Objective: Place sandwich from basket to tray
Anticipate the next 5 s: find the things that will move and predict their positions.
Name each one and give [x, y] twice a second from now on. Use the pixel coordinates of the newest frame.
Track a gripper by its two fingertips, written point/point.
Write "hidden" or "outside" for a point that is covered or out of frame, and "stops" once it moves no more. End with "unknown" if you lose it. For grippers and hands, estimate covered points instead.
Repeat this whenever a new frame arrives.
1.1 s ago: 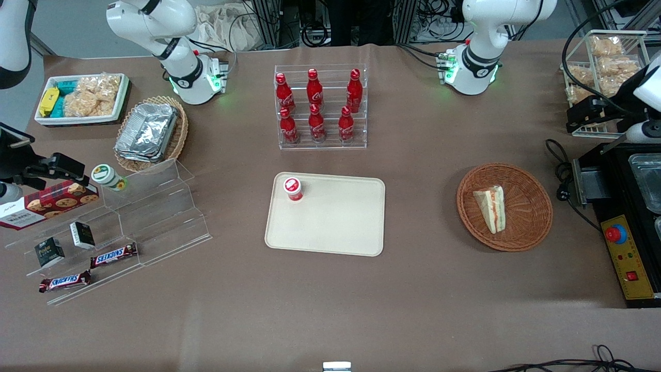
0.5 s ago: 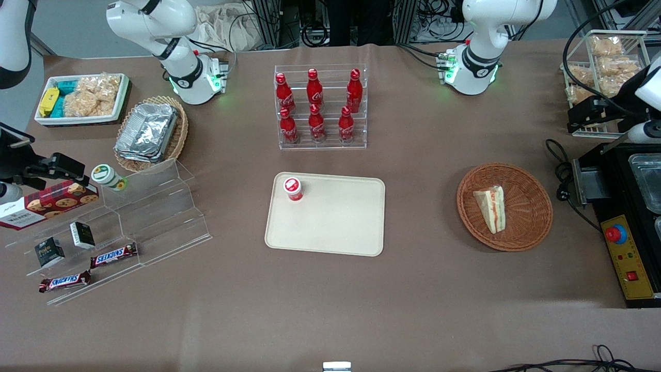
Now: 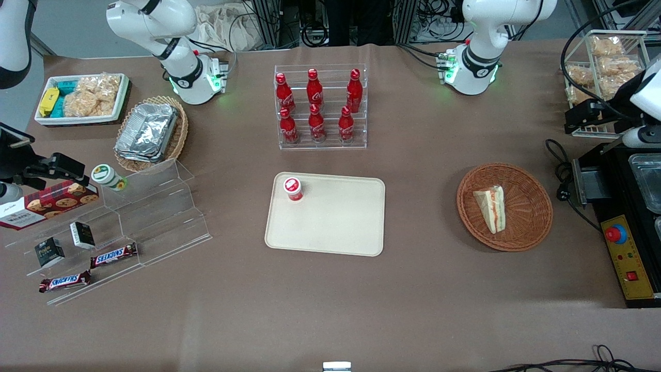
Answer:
wrapped triangle sandwich: [491, 208] [491, 208] [491, 208] [491, 208] [491, 208] [491, 208] [491, 208] [491, 208] [496, 203] [515, 175] [521, 131]
right gripper: [566, 128]/[567, 116] [562, 134]/[563, 123] [544, 158]/[546, 149] [523, 189]/[524, 181] [504, 207]/[504, 200] [495, 213]/[496, 205] [488, 216]/[491, 207] [485, 215]/[490, 206] [491, 206]/[497, 198] [509, 175]/[517, 164] [512, 126]/[523, 108]

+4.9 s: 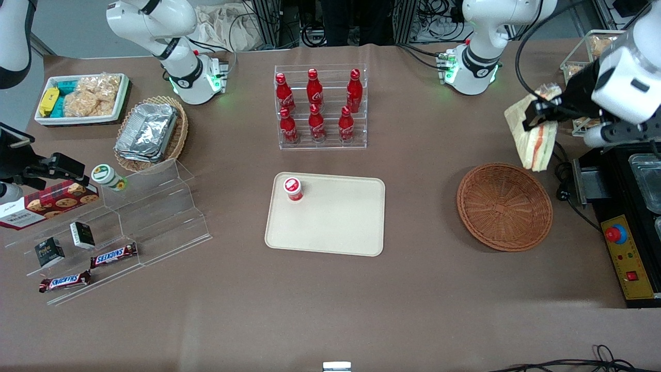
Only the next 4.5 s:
wrapped triangle sandwich: [533, 128] [448, 145] [380, 202] hidden hidden hidden [353, 230] stops
right gripper: [525, 125]/[535, 106] [439, 131]/[450, 118] [369, 207]/[381, 203] [348, 227]/[360, 225] [347, 230]/[360, 229] [346, 232]/[360, 231] [344, 230]/[360, 228] [382, 214]/[391, 207] [446, 203]/[451, 192] [519, 196]/[524, 186]

